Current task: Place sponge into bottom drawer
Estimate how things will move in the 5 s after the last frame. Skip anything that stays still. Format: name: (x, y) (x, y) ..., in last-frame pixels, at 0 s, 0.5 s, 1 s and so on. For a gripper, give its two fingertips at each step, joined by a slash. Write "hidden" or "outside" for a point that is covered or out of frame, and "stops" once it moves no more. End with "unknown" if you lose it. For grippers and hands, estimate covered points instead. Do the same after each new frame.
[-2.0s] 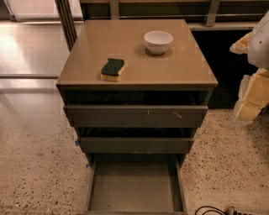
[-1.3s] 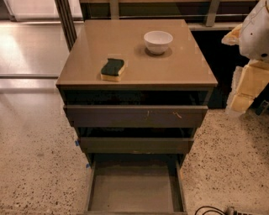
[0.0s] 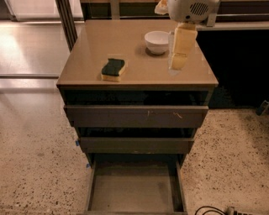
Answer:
robot gripper: (174, 74)/(156, 11) (153, 69)/(125, 17) (132, 66)/(97, 19) (129, 66)/(94, 22) (127, 68)/(90, 32) (131, 73)/(98, 37) (134, 79)/(105, 42) (129, 79)/(100, 47) (124, 79)/(102, 53) (120, 79)/(103, 60) (115, 76)/(102, 63)

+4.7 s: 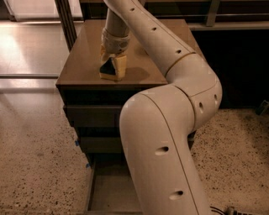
green and yellow sponge: (111, 69) (107, 68) (102, 68) (101, 62) (105, 66) (109, 72) (115, 80) (127, 97) (141, 125) (149, 144) (150, 152)
robot gripper: (118, 79)/(103, 62) (113, 75)/(102, 63) (108, 75)/(98, 64) (108, 70)/(96, 56) (114, 75)/(99, 59) (120, 82)/(103, 63) (125, 91)/(110, 70) (136, 109)/(122, 87) (148, 137)/(137, 115) (155, 156)/(146, 134) (156, 164)/(147, 142)

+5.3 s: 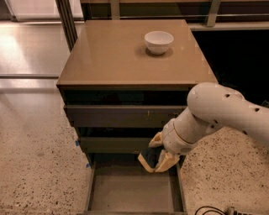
green and yellow sponge: (151, 159) (157, 178) (164, 196) (165, 194) (167, 193) (165, 197) (156, 196) (147, 194) (142, 195) (138, 195) (134, 194)
robot gripper: (156, 171)/(148, 149) (161, 190)/(156, 167) (166, 209)/(163, 185) (166, 207)/(165, 184) (167, 205)/(166, 183) (165, 208)/(164, 187) (157, 207)/(155, 186) (147, 205)/(146, 184) (142, 206)/(140, 186) (138, 205)/(137, 186) (133, 205)/(134, 186)

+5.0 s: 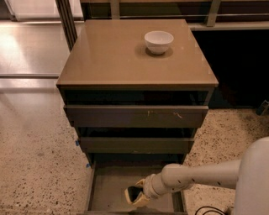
green and yellow sponge: (134, 194) (134, 192) (133, 190) (133, 191) (131, 195) (130, 193) (129, 184) (129, 184) (129, 182) stops
robot gripper: (133, 205)/(134, 186) (132, 202)/(134, 184) (131, 200)/(134, 182) (132, 201)/(135, 183) (130, 204)/(132, 188) (129, 201)/(132, 186) (127, 192)/(131, 178) (127, 191)/(131, 178) (126, 189)/(131, 176) stops

